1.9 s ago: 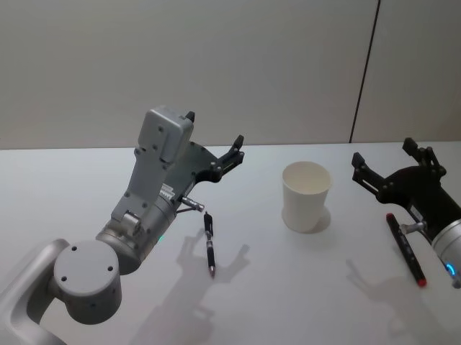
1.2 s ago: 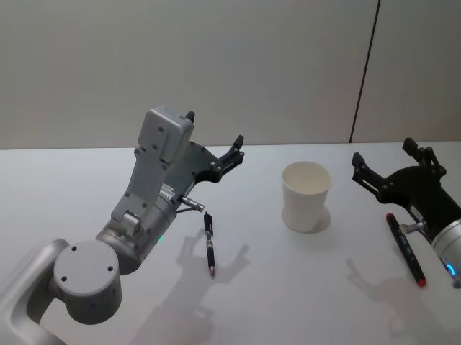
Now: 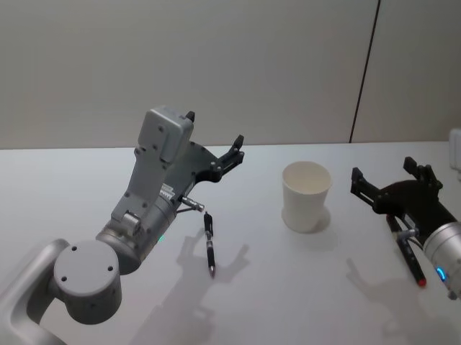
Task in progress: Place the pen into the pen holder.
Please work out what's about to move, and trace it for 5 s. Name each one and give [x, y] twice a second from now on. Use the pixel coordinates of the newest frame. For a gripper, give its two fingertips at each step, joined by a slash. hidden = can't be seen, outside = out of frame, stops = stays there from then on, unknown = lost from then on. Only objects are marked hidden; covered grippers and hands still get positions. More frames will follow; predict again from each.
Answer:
robot's right gripper: [354, 175]/[403, 163] [368, 181]/[418, 171] [379, 189]/[428, 179] [383, 198]/[429, 190] [382, 202]/[427, 196] [380, 210]/[423, 205] [374, 216]/[417, 213] [369, 218]/[411, 214] [371, 219]/[404, 216] [382, 222]/[394, 221] [386, 221]/[393, 220]

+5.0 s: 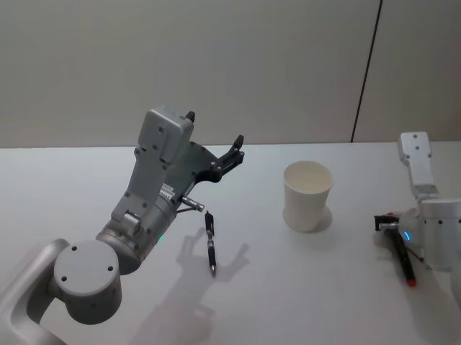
black marker with red ends: [401, 249] [398, 227] [394, 198] [380, 166] [367, 134] [350, 131] [334, 128] [317, 125] [313, 135] [309, 144] [307, 150]
robot's right gripper: [386, 221]/[393, 220] [383, 196]/[391, 196] [379, 163]/[387, 162] [371, 128]/[379, 127] [356, 94]/[364, 92] [332, 69]/[340, 68] [315, 73]/[323, 71] [308, 88]/[316, 86] [306, 99]/[314, 97] [302, 110]/[310, 108] [301, 116]/[309, 114]

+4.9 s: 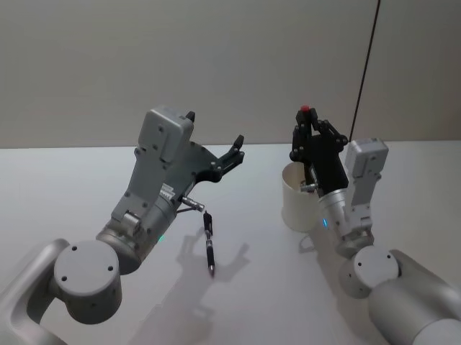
black marker with red ends: [308, 149] [307, 154] [298, 183] stops
robot's left gripper: [191, 121]/[237, 145] [191, 121]/[237, 145] [191, 121]/[237, 145] [191, 121]/[237, 145] [191, 121]/[237, 145] [191, 121]/[237, 145] [191, 121]/[237, 145] [191, 121]/[237, 145] [191, 121]/[237, 145] [190, 125]/[236, 148] [180, 143]/[226, 161]
robot's right gripper: [301, 115]/[309, 113] [301, 119]/[308, 118] [292, 124]/[317, 118] [286, 125]/[329, 116] [301, 126]/[345, 118] [337, 131]/[381, 125] [366, 147]/[412, 139] [387, 170]/[434, 160] [394, 185]/[442, 173] [396, 190]/[444, 177] [397, 191]/[444, 178]

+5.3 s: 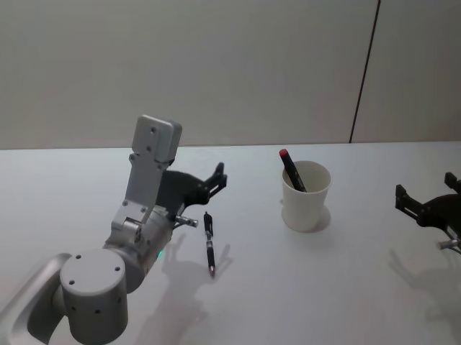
black and silver ballpoint pen: [210, 244] [210, 244] [210, 244] [210, 244] [210, 244] [210, 244] [210, 244] [210, 244] [211, 243] [206, 240] [208, 221]
robot's left gripper: [172, 160]/[218, 173] [161, 192]/[208, 199] [162, 221]/[207, 227] [169, 236]/[212, 245] [174, 241]/[216, 250] [178, 242]/[220, 251] [180, 246]/[222, 255] [187, 249]/[218, 257] [199, 256]/[208, 259] [197, 257]/[204, 259] [192, 239]/[198, 241]

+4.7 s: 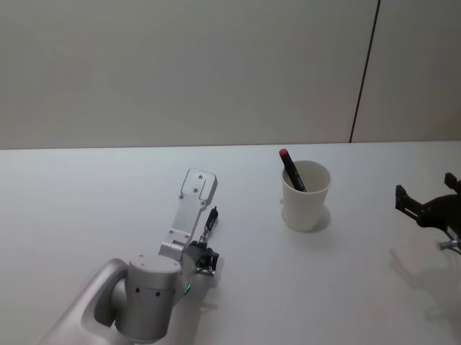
black and silver ballpoint pen: [204, 238] [211, 210] [220, 183] [249, 171] [282, 165] [316, 177] [339, 193] [350, 202] [354, 205] stops
robot's left gripper: [194, 252]/[200, 253] [193, 228]/[199, 230] [207, 201]/[213, 204] [232, 183]/[238, 187] [266, 180]/[272, 185] [298, 189]/[304, 195] [322, 205]/[327, 211] [333, 213]/[338, 219] [336, 215]/[341, 221] stops
robot's right gripper: [397, 192]/[445, 179] [397, 192]/[445, 179] [397, 192]/[445, 179] [397, 192]/[445, 179] [397, 192]/[445, 179] [397, 192]/[445, 179] [397, 192]/[445, 179] [397, 192]/[445, 179] [398, 191]/[445, 177] [402, 194]/[448, 180] [405, 207]/[447, 191]

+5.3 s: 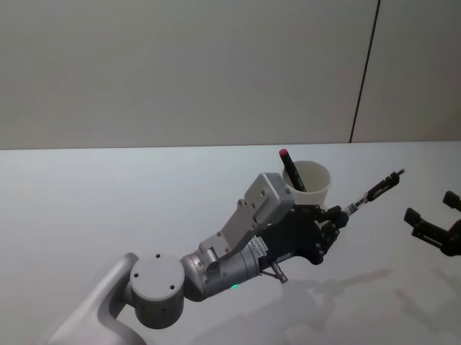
robot's right gripper: [407, 216]/[445, 198] [409, 219]/[443, 203] [411, 211]/[440, 202] [403, 207]/[429, 203] [390, 202]/[413, 200] [385, 188]/[407, 191] [379, 185]/[399, 191] [372, 185]/[389, 193] [375, 178]/[389, 187] [377, 176]/[387, 182] [382, 179]/[384, 181]

